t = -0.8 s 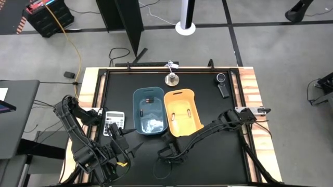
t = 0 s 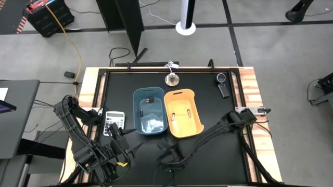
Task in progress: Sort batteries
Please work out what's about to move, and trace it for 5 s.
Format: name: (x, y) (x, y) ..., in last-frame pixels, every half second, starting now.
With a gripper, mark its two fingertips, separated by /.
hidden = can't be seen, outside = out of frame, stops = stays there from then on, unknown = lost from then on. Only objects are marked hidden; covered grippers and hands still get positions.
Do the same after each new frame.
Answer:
left gripper: (136, 129)/(144, 142) (137, 127)/(143, 140) (137, 125)/(143, 139) (136, 127)/(139, 134) (139, 129)/(139, 131) (136, 123)/(136, 124) (132, 114)/(132, 115) (130, 111)/(130, 112) stops
right gripper: (164, 144)/(162, 146) (171, 127)/(171, 134) (179, 111)/(180, 121) (183, 110)/(184, 115) (200, 109)/(200, 110) (204, 109)/(204, 110) (204, 110)/(204, 111) (205, 111)/(205, 112) (208, 110)/(208, 111) stops

